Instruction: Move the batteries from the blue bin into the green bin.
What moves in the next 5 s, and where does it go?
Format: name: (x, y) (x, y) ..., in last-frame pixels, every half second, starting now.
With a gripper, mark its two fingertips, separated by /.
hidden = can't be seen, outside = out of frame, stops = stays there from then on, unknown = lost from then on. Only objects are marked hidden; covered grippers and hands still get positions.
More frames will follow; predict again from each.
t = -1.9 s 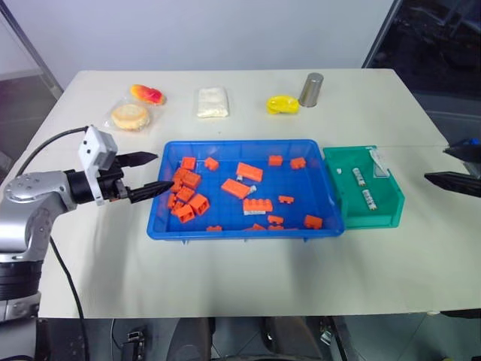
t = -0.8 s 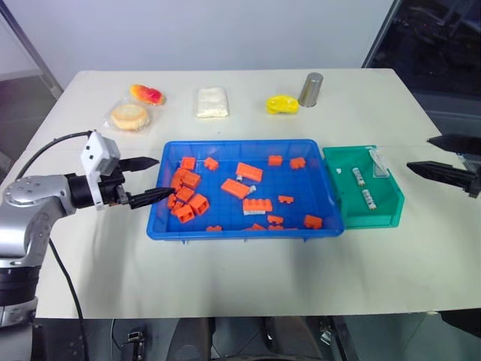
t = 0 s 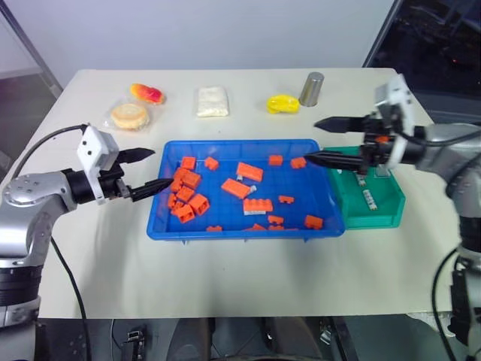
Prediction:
large orange brick: (235, 189) (234, 189) (234, 189) (234, 188) (234, 188) (232, 190) (236, 169) (254, 169) (257, 173) stops
large orange brick: (250, 171) (249, 171) (249, 171) (249, 171) (249, 171) (249, 171) (249, 172) (261, 170) (266, 170) (267, 170) hidden
right gripper: (313, 124)/(303, 156) (273, 135)/(259, 158) (247, 152)/(238, 177) (243, 163)/(234, 186) (238, 174)/(230, 194) (234, 181)/(229, 193) (240, 161)/(236, 171) (261, 157)/(251, 177) (254, 143)/(241, 167) (238, 162)/(223, 183) (241, 170)/(229, 194)

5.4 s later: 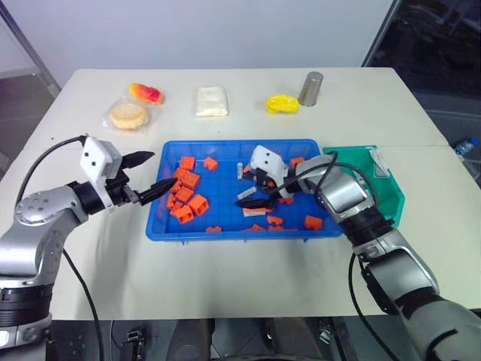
white battery: (247, 193) (245, 193) (243, 193) (255, 160) (315, 132) (357, 170) (355, 195) stops
large orange brick: (257, 206) (257, 198) (263, 200) stops
left gripper: (155, 153)/(178, 179) (154, 153)/(178, 178) (154, 152)/(178, 176) (158, 145)/(181, 171) (183, 140)/(201, 171) (210, 141)/(222, 173) (193, 126)/(209, 154) (169, 119)/(191, 145) (157, 123)/(183, 148) (157, 125)/(183, 150) (160, 126)/(186, 150)
right gripper: (243, 175)/(234, 204) (243, 181)/(236, 206) (239, 187)/(235, 200) (251, 157)/(248, 165) (310, 128)/(306, 136) (370, 148)/(358, 161) (340, 134)/(319, 152) (280, 134)/(259, 154) (235, 161)/(218, 181) (237, 155)/(220, 175) (237, 154)/(222, 175)

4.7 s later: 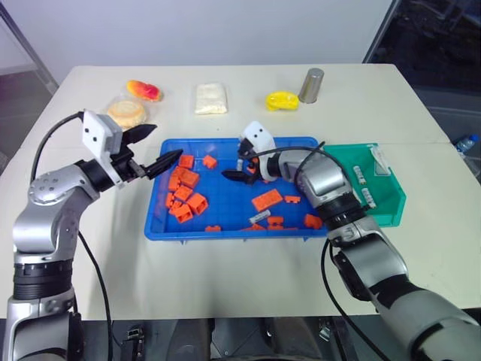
white battery: (240, 163) (239, 170) (239, 174) (238, 175) (237, 175) (232, 171) (230, 171) (231, 171) (230, 170) (229, 169) (331, 147)
large orange brick: (259, 171) (262, 174) (265, 176) (267, 176) (268, 177) hidden hidden hidden hidden hidden (271, 176)
left gripper: (157, 126)/(183, 150) (161, 126)/(187, 150) (163, 126)/(189, 150) (165, 126)/(190, 151) (166, 129)/(192, 152) (171, 132)/(196, 154) (168, 132)/(195, 153) (168, 131)/(195, 153) (168, 131)/(195, 153) (168, 131)/(195, 153) (209, 126)/(226, 154)
right gripper: (238, 153)/(221, 173) (236, 152)/(222, 172) (234, 147)/(221, 166) (235, 137)/(221, 160) (238, 141)/(224, 170) (227, 152)/(215, 181) (222, 154)/(213, 180) (223, 155)/(213, 180) (228, 162)/(222, 178) (234, 170)/(230, 176) (336, 149)/(331, 155)

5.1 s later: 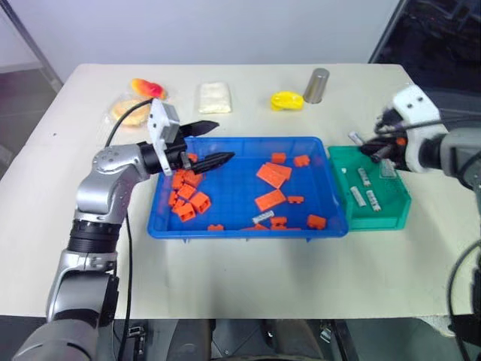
white battery: (358, 141) (367, 195) (363, 192) (361, 192) hidden hidden hidden hidden hidden (363, 193) (363, 194)
white battery: (263, 217) (264, 217) (262, 217) (260, 217) (261, 215) (259, 215) (259, 214) (257, 211) (261, 197) (292, 154) (364, 167)
large orange brick: (271, 200) (272, 200) (268, 199) (267, 199) (268, 199) (266, 199) (267, 200) (268, 198) (264, 191) stops
left gripper: (219, 124)/(234, 154) (232, 134)/(242, 164) (222, 144)/(232, 176) (208, 159)/(220, 191) (203, 158)/(218, 190) (203, 156)/(220, 187) (204, 155)/(222, 185) (203, 153)/(221, 182) (204, 150)/(222, 180) (215, 145)/(230, 176) (241, 136)/(251, 170)
right gripper: (364, 143)/(358, 149) (394, 170)/(372, 186) (351, 154)/(332, 181) (276, 176)/(281, 213) (254, 188)/(265, 223) (248, 187)/(259, 220) (240, 197)/(251, 225) (245, 206)/(252, 220) (250, 196)/(254, 203) (283, 151)/(284, 159) (360, 144)/(354, 159)

